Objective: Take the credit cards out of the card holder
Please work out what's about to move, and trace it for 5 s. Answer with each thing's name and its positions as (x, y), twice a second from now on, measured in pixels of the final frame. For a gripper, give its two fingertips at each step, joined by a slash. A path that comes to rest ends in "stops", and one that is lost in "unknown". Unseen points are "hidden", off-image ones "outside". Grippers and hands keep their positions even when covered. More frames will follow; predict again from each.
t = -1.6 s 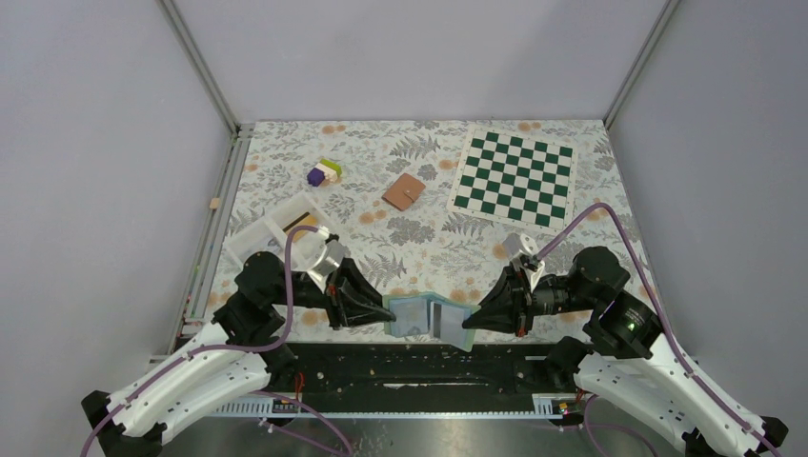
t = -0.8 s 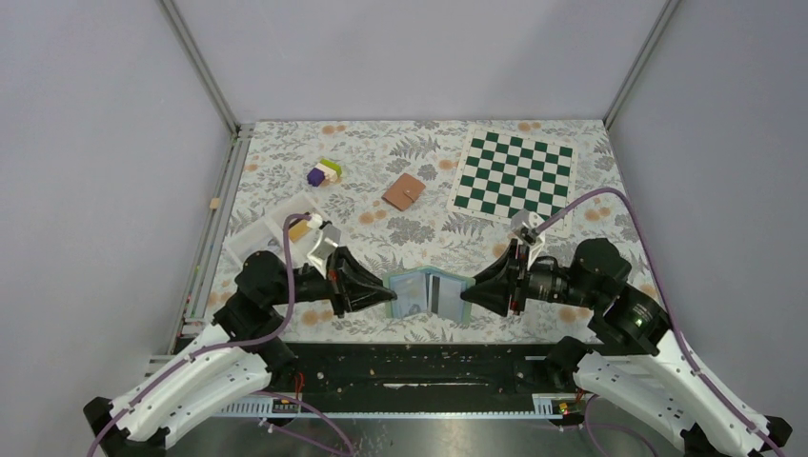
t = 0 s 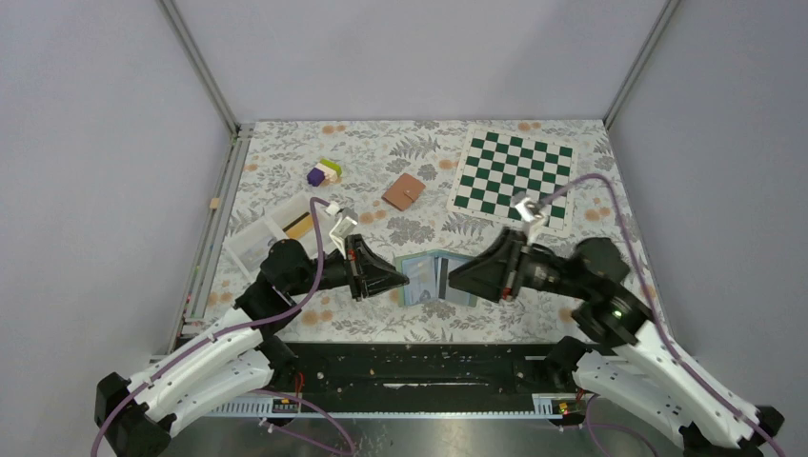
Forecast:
robot's right gripper: (448, 281)/(448, 275) (434, 288)/(436, 282) (434, 288)/(437, 278) (430, 285)/(432, 275) (432, 289)/(430, 280) (432, 290)/(430, 285) (432, 293)/(430, 287) (435, 284)/(435, 284) (438, 281)/(439, 275) (432, 281)/(432, 271) (432, 287)/(430, 278)

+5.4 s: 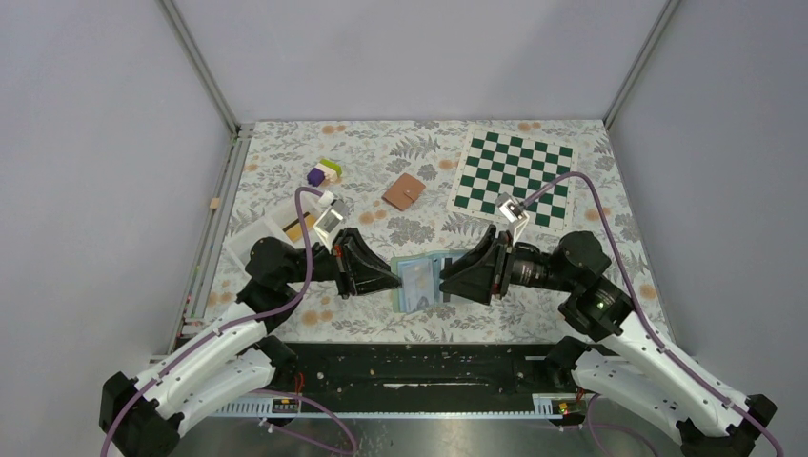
robot's right gripper: (439, 286)/(440, 274) (433, 282)/(435, 270) (431, 283)/(431, 272) (434, 288)/(432, 278) (437, 286)/(439, 272) (432, 281)/(432, 269) (434, 284)/(432, 272) (438, 288)/(436, 279) (459, 291)/(465, 268) (464, 284)/(480, 261) (441, 281)/(455, 262)

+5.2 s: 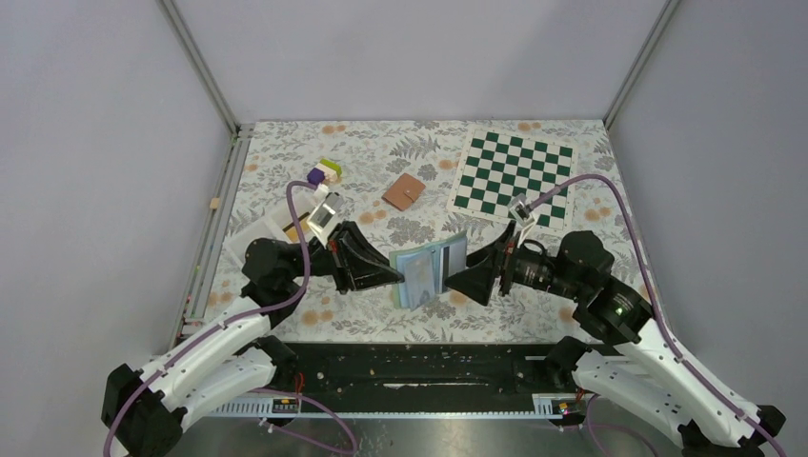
light green card holder: (429, 270) (433, 275) (437, 280) (439, 279) (439, 277) (440, 269) (440, 260) stops
robot's left gripper: (405, 275)/(405, 275) (402, 279)/(402, 279) (404, 267)/(401, 281) (407, 263)/(402, 280) (406, 271)/(406, 271) (407, 265)/(407, 265) (409, 255)/(409, 255) stops
robot's right gripper: (446, 281)/(461, 261) (445, 286)/(454, 267) (451, 278)/(452, 277) (450, 277)/(450, 277) (450, 274)/(451, 273) (467, 277)/(478, 263) (445, 273)/(449, 262) (432, 266)/(438, 256) (422, 265)/(425, 257) (437, 271)/(438, 263) (432, 271)/(438, 260)

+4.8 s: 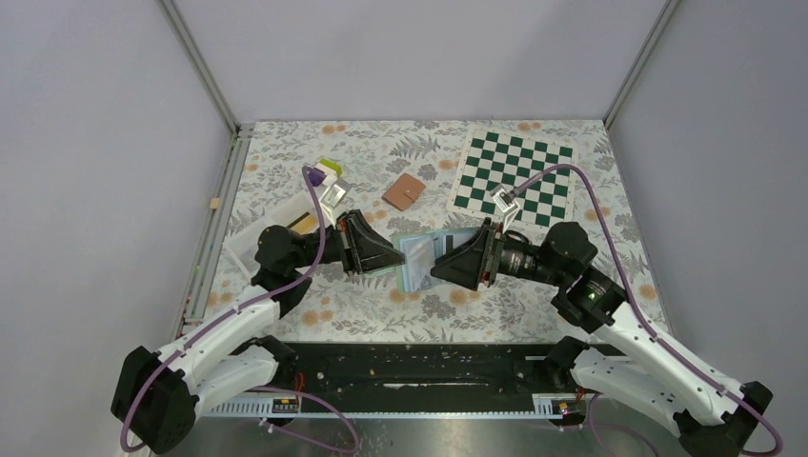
robot's right gripper: (431, 271)/(435, 262) (431, 271)/(439, 259) (424, 264)/(431, 252) (422, 262)/(424, 254) (427, 263)/(427, 261) (433, 269)/(435, 265) (452, 270)/(462, 255) (451, 264)/(468, 249) (453, 269)/(454, 268) (458, 269)/(458, 269) (460, 264)/(460, 264)

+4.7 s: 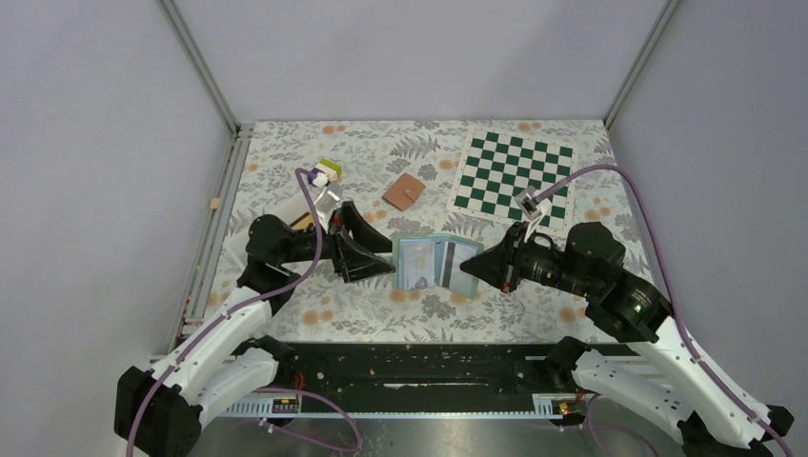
light green card holder: (437, 263) (437, 262) (437, 261) (434, 258) (434, 259) (433, 261) (432, 263) (428, 261) (430, 246) stops
robot's left gripper: (398, 247)/(396, 265) (406, 241)/(406, 254) (405, 237)/(406, 251) (412, 250)/(412, 252) (409, 255)/(409, 255) (405, 258)/(405, 258) (403, 256)/(403, 256) (406, 253)/(406, 253) (405, 245)/(405, 245) stops
robot's right gripper: (462, 264)/(462, 264) (455, 262)/(456, 262) (460, 263)/(460, 262) (457, 260)/(457, 260) (457, 272)/(459, 269) (459, 275)/(459, 275) (471, 265)/(487, 252) (471, 264)/(472, 250) (428, 257)/(436, 250) (456, 251)/(478, 238) (451, 252)/(451, 252)

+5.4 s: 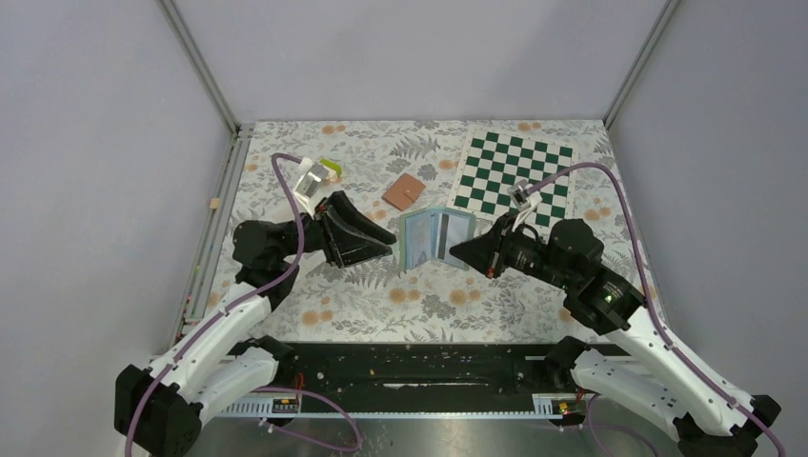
light green card holder: (437, 239) (441, 263) (444, 268) (443, 254) (452, 247) (453, 246) (451, 244) (449, 242) (450, 246) stops
robot's left gripper: (395, 238)/(392, 246) (395, 247)/(393, 261) (402, 245)/(398, 266) (415, 237)/(421, 259) (415, 246)/(418, 261) (418, 239)/(422, 262) (419, 238)/(423, 260) (421, 246)/(423, 253) stops
robot's right gripper: (453, 249)/(453, 248) (465, 277)/(465, 277) (458, 274)/(458, 274) (461, 262)/(462, 262) (471, 258)/(472, 257) (471, 257)/(471, 257) (469, 256)/(469, 256) (467, 255)/(467, 255) (466, 259)/(466, 259) stops

